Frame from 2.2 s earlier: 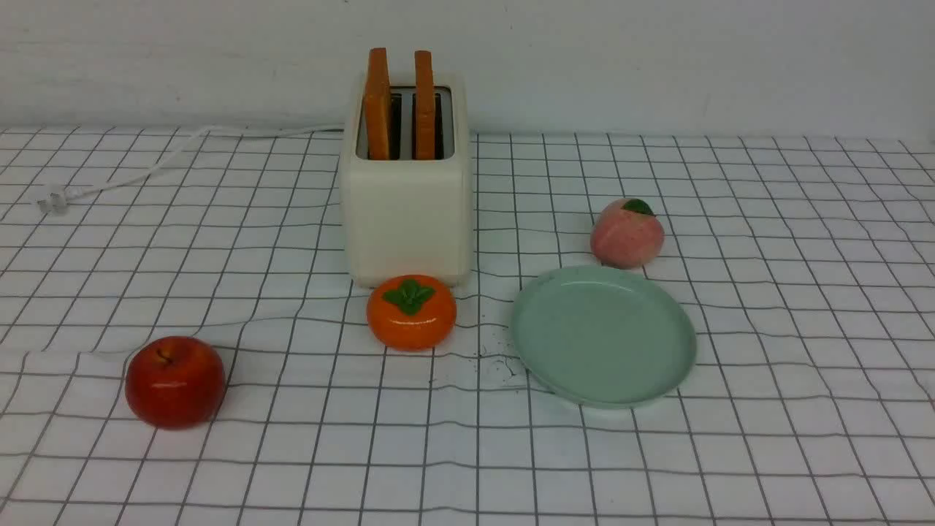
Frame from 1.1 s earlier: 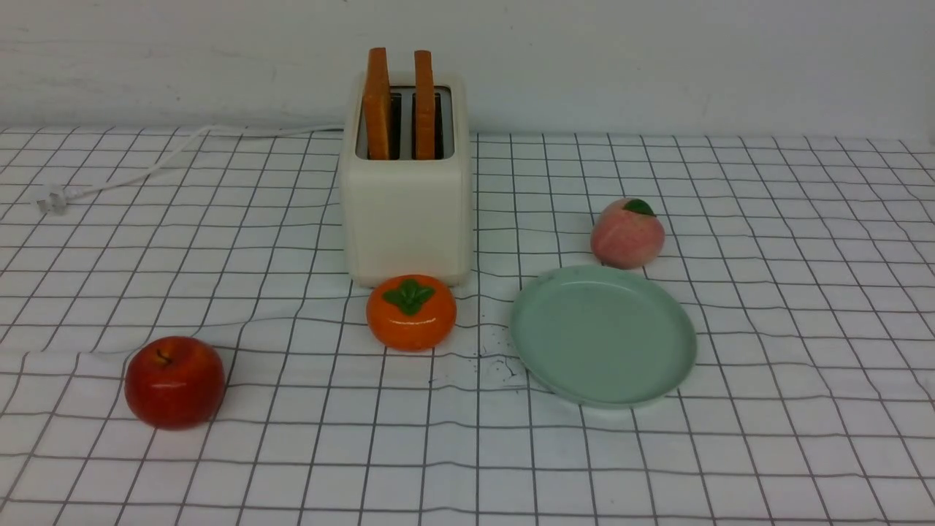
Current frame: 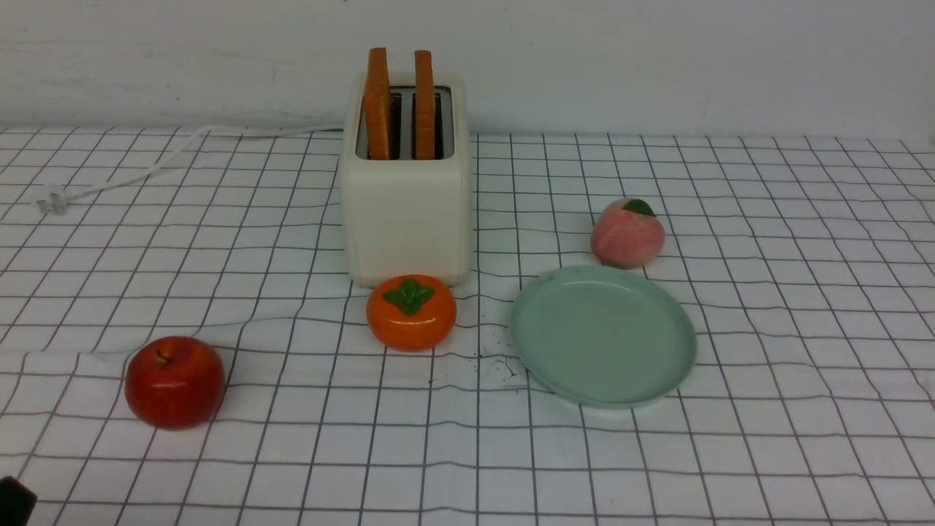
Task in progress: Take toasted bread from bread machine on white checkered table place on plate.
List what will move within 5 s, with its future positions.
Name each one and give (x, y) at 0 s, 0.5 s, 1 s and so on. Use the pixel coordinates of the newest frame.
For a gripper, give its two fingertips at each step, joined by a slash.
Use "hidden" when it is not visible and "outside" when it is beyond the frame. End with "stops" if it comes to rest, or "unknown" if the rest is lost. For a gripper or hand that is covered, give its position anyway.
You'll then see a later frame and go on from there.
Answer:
slice of toasted bread: (377, 111) (377, 111) (377, 111) (377, 111) (377, 111) (377, 111) (390, 62) (467, 96) (663, 324) (650, 307) (631, 317)
robot's left gripper: outside/(16, 505) outside outside (289, 94)/(289, 94) (337, 82)/(389, 79) (371, 102)/(401, 103) outside (515, 90)/(529, 91) (651, 286)/(662, 287) (637, 254)/(648, 254) (604, 277)/(633, 281)

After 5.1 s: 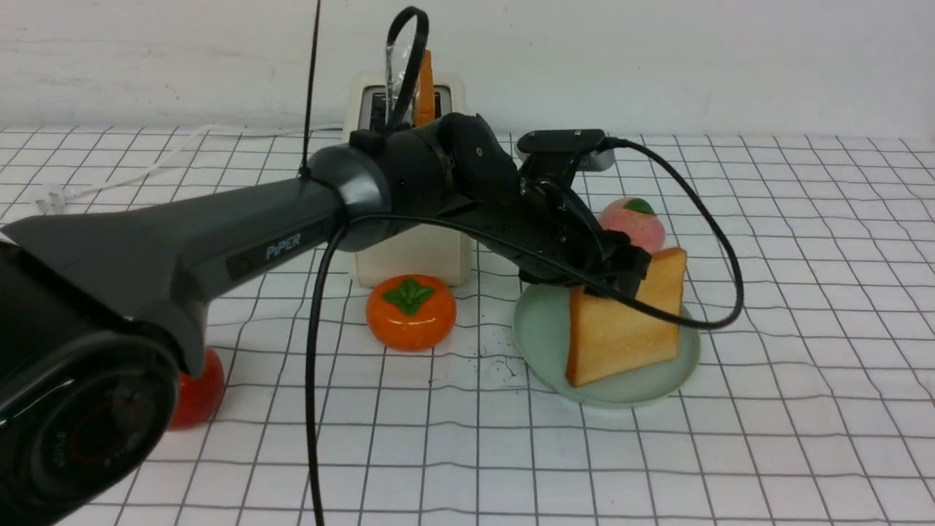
slice of toasted bread: (627, 319) (624, 317) (602, 316) stops
slice of toasted bread: (425, 111) (425, 111) (425, 111) (425, 111) (427, 111) (435, 110) (435, 96) (496, 60) (643, 222) (577, 281) (592, 304)
pink peach with green leaf: (627, 234) (627, 234) (618, 219) (614, 218) (610, 216) stops
robot's left gripper: (594, 279)/(638, 287) (559, 117)/(612, 139) (370, 97)/(370, 97) (61, 193)/(61, 193) (41, 194)/(41, 194) (43, 194)/(43, 194) (43, 195)/(43, 195) (43, 206)/(44, 206) (155, 434)/(155, 434) (199, 445)/(199, 445) (198, 444)/(198, 445)
robot's right gripper: outside outside outside (596, 249)/(602, 247) (402, 104)/(449, 99) (411, 117)/(455, 113) (431, 95)/(445, 94) outside (725, 169)/(740, 169) (600, 249)/(608, 255) (613, 277)/(639, 293)

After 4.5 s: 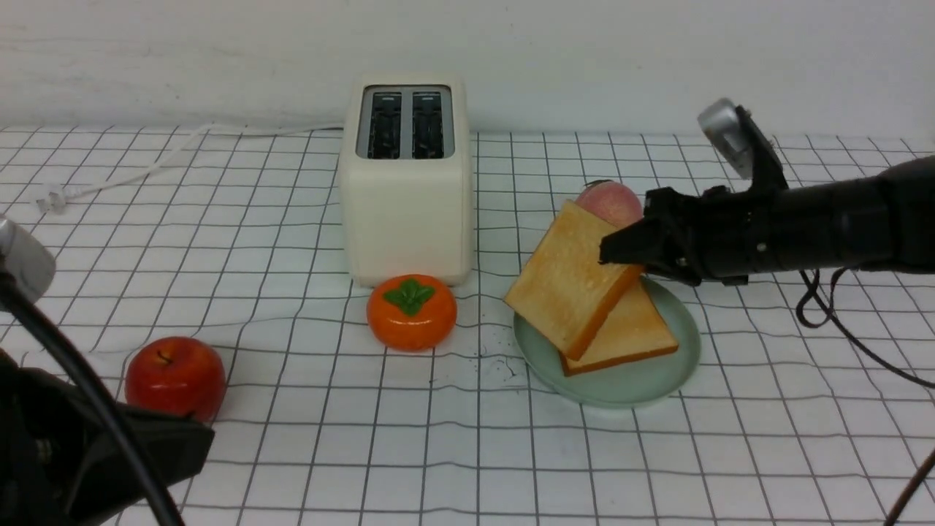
slice of toasted bread: (577, 281) (592, 304) (595, 319) stops
robot's left gripper: (199, 445)/(199, 445) (198, 444)/(198, 445) (87, 301)/(88, 301) (6, 426)/(6, 427) (30, 457)/(32, 458) (28, 463)/(32, 464) (28, 464)/(33, 466) (27, 464)/(34, 467) outside outside outside
robot's right gripper: (600, 249)/(608, 255) (613, 277)/(639, 293) (789, 254)/(816, 259) outside outside outside outside stops

